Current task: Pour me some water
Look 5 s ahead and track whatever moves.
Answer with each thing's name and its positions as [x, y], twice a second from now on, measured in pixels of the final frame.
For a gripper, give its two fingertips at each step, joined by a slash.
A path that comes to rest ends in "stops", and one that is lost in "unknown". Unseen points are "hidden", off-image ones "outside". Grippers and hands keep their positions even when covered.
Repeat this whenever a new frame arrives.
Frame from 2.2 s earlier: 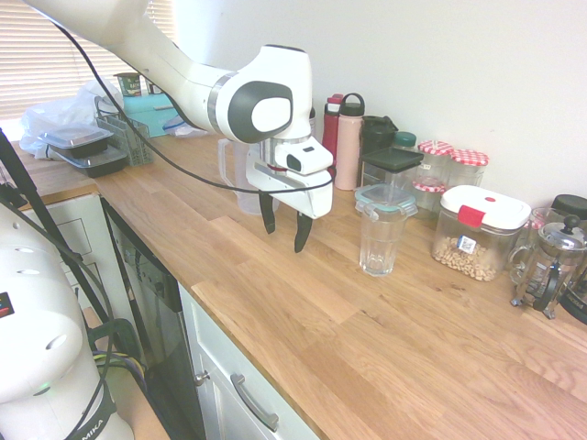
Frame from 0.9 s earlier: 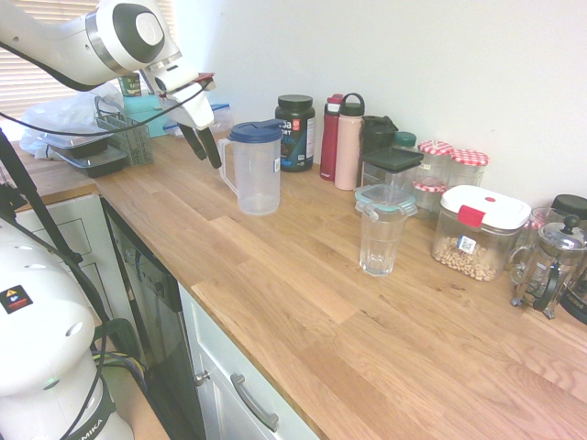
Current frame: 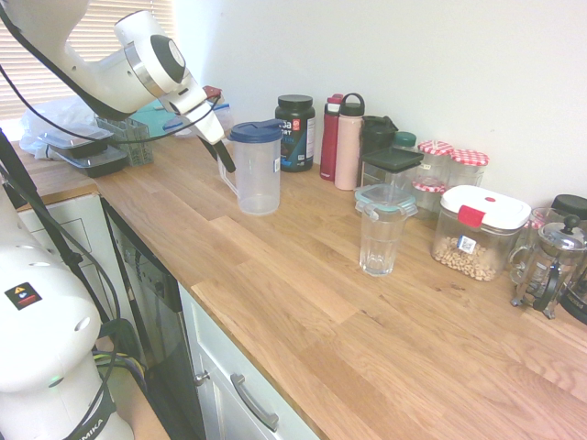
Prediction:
clear plastic pitcher with blue lid: [254, 167] [256, 167] [257, 166] [258, 164] [249, 157] [252, 162] [272, 189] [298, 223] [346, 240] [355, 236] [347, 227]
gripper: [231, 165]/[220, 156] [243, 165]/[230, 156] [242, 163]/[235, 159] [240, 165]/[238, 164] [235, 159]/[233, 158] [226, 158]/[223, 158] [261, 175]/[256, 175] [286, 211]/[281, 209] [347, 229]/[340, 227] [368, 207]/[361, 206] [354, 193]/[348, 192]

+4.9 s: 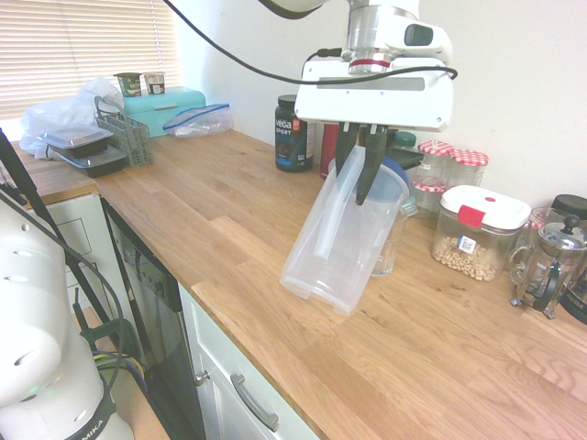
clear plastic pitcher with blue lid: [346, 229] [350, 223] [355, 227] [367, 221] [396, 216] [403, 233] [411, 228] [380, 207] [296, 170] [260, 152] [259, 153]
gripper: [354, 194]/[348, 193] [359, 182]/[353, 181] [365, 188]/[360, 187] [375, 180]/[369, 179] [397, 186]/[390, 185] [378, 215]/[373, 214] [384, 210]/[380, 207] [358, 210]/[355, 208] [276, 169]/[274, 168] [241, 159]/[239, 158] [247, 147]/[245, 146]

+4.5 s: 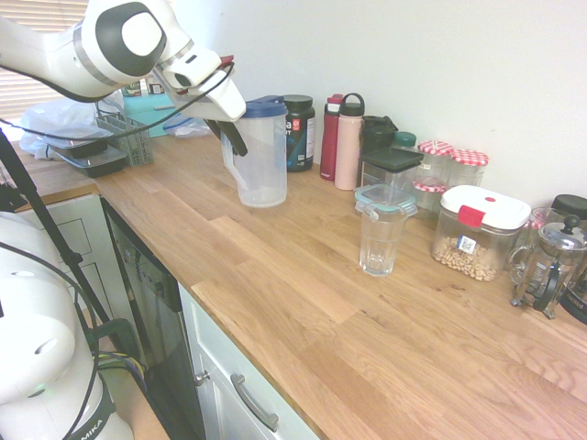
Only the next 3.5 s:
gripper: [242, 156]/[239, 155] [247, 147]/[245, 147] [241, 151]/[240, 150] [244, 156]/[243, 155] [240, 151]/[238, 150] [238, 160]/[237, 159] [239, 161]/[235, 158] [214, 170]/[202, 165]

